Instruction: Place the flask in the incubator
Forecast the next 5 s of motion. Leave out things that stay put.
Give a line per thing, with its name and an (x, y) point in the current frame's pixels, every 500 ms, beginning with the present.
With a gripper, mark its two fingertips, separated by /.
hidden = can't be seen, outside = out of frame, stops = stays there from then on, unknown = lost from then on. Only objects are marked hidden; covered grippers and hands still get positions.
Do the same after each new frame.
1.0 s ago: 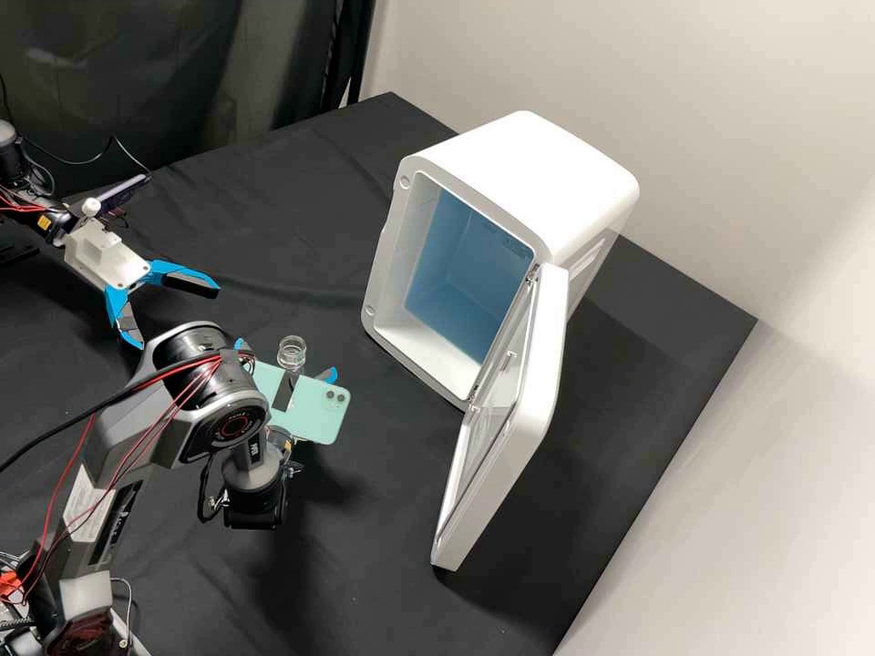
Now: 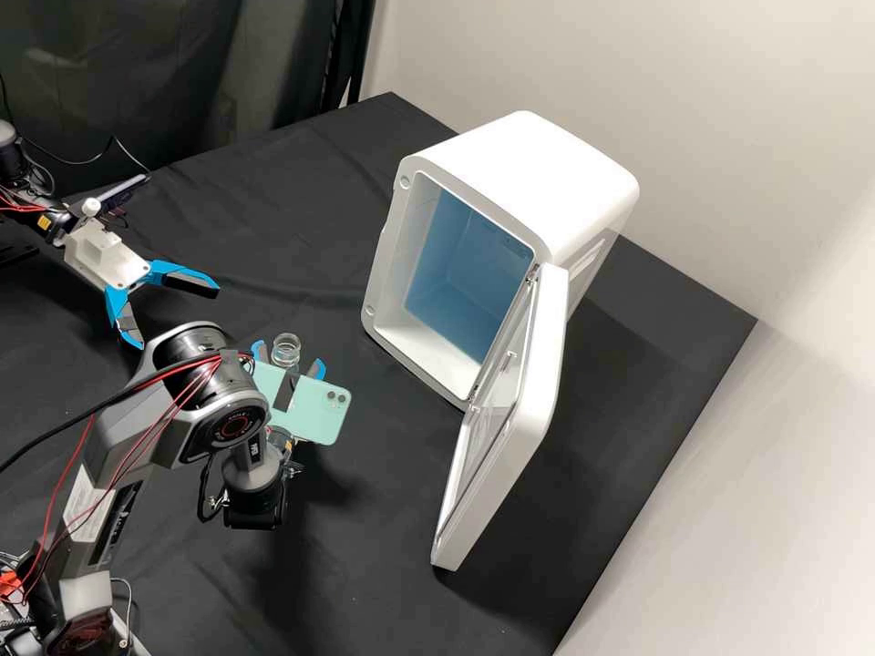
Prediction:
clear glass flask: (287, 370) (288, 370) (287, 370) (293, 371) (309, 375) (328, 379) (342, 384) (348, 385) (349, 385) (351, 385) (357, 377)
robot's left gripper: (135, 339)/(209, 286) (135, 338)/(209, 284) (149, 332)/(215, 278) (149, 333)/(215, 279) (147, 334)/(214, 281) (147, 334)/(214, 281) (145, 325)/(214, 271) (151, 307)/(216, 254) (151, 307)/(216, 254) (151, 307)/(216, 254) (147, 314)/(215, 261)
robot's right gripper: (296, 386) (297, 385) (299, 390) (338, 395) (362, 404) (364, 406) (365, 405) (363, 406) (390, 371) (415, 339) (437, 336)

